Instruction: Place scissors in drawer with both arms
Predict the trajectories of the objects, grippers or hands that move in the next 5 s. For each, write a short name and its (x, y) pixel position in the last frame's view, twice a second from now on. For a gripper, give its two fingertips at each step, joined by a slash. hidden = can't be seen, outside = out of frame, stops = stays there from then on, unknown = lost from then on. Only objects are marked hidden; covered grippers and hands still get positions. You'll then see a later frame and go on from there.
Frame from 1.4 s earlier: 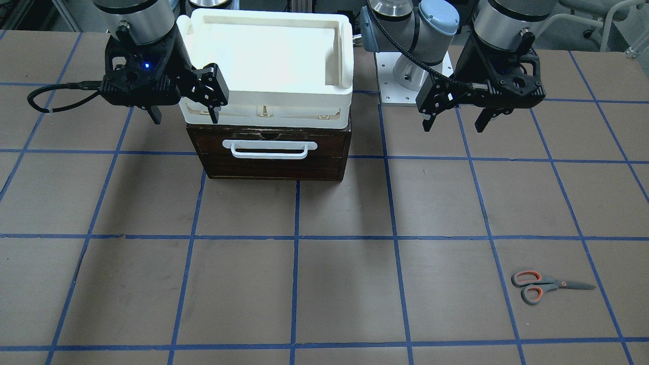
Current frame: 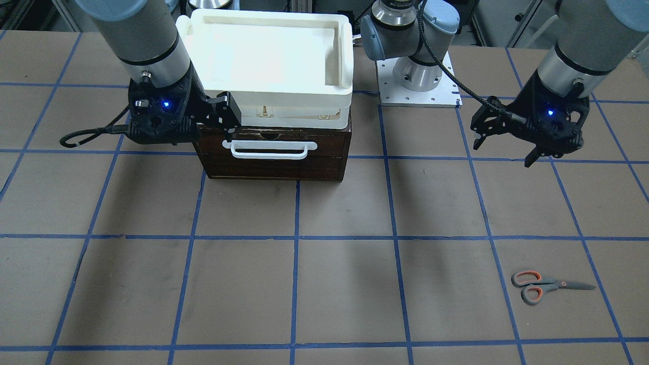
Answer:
robot's left gripper: (522, 164)/(476, 148) (553, 196)/(514, 170) (565, 240)/(540, 205) (564, 263)/(550, 228) (558, 285)/(546, 254) (552, 294)/(543, 263) (550, 297)/(542, 267) (549, 293)/(545, 277) stops
robot's right gripper: (227, 136)/(178, 138) (244, 144)/(198, 159) (244, 148)/(208, 178) (248, 143)/(230, 183) (254, 144)/(248, 185) (258, 149)/(259, 187) (261, 146)/(262, 183) (261, 144)/(263, 180) (265, 143)/(266, 178) (266, 143)/(267, 177) (267, 149)/(268, 180)

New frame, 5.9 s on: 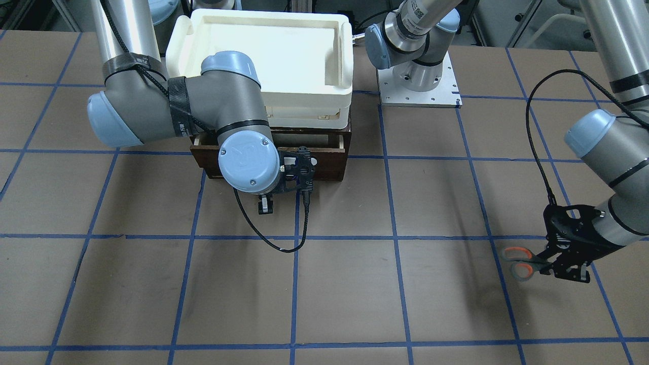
orange-handled scissors: (536, 263) (525, 255) (515, 249) (510, 247) (505, 244) (499, 240) (489, 236) (479, 232) (473, 230) (473, 229) (447, 223)
wooden drawer with white handle: (269, 148) (268, 155) (266, 161) (265, 167) (264, 172) (263, 177) (263, 180) stops
robot's left gripper: (541, 272)/(538, 259) (529, 265)/(526, 252) (521, 259)/(519, 245) (520, 255)/(518, 242) (515, 252)/(512, 239) (505, 250)/(502, 237) (495, 248)/(492, 234) (485, 243)/(483, 229) (480, 239)/(478, 225) stops
robot's right gripper: (263, 166)/(264, 187) (264, 181)/(266, 203) (258, 195)/(261, 216) (256, 207)/(259, 229) (255, 215)/(259, 237) (255, 223)/(259, 244) (255, 228)/(259, 250) (252, 231)/(256, 252) (253, 231)/(258, 264) (253, 226)/(258, 269) (232, 193)/(231, 240)

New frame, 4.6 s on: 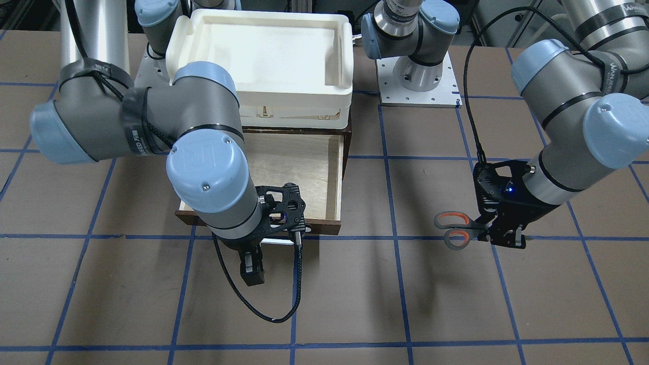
orange-handled scissors: (473, 229) (439, 221) (406, 213) (366, 201) (320, 185) (283, 174) (275, 175) (269, 177) stops
robot's left gripper: (480, 238)/(477, 224) (473, 236)/(470, 222) (431, 227)/(429, 213) (361, 201)/(360, 188) (308, 182)/(308, 169) (288, 178)/(288, 165) (279, 181)/(280, 168) (274, 180)/(275, 168) (274, 179)/(275, 166) (274, 186)/(275, 154) (306, 195)/(300, 158)
robot's right gripper: (251, 221)/(256, 266) (222, 182)/(218, 229) (181, 134)/(157, 177) (183, 106)/(138, 137) (193, 101)/(139, 112) (189, 105)/(136, 104) (182, 104)/(127, 100) stops

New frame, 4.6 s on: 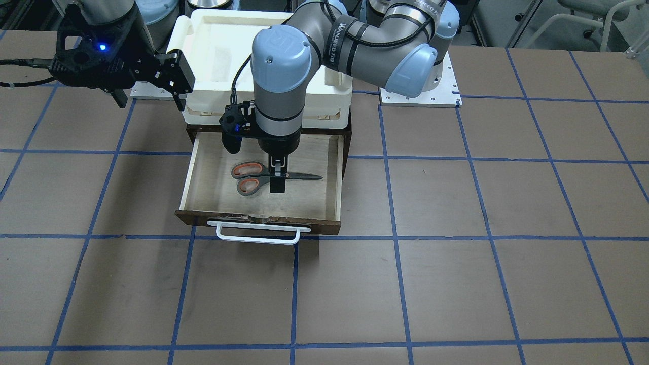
robot's left gripper: (277, 188)/(278, 153) (321, 195)/(312, 157) (405, 191)/(372, 156) (443, 182)/(398, 157) (465, 175)/(415, 157) (470, 170)/(419, 158) (478, 159)/(428, 150) (480, 154)/(430, 147) (486, 146)/(436, 140) stops

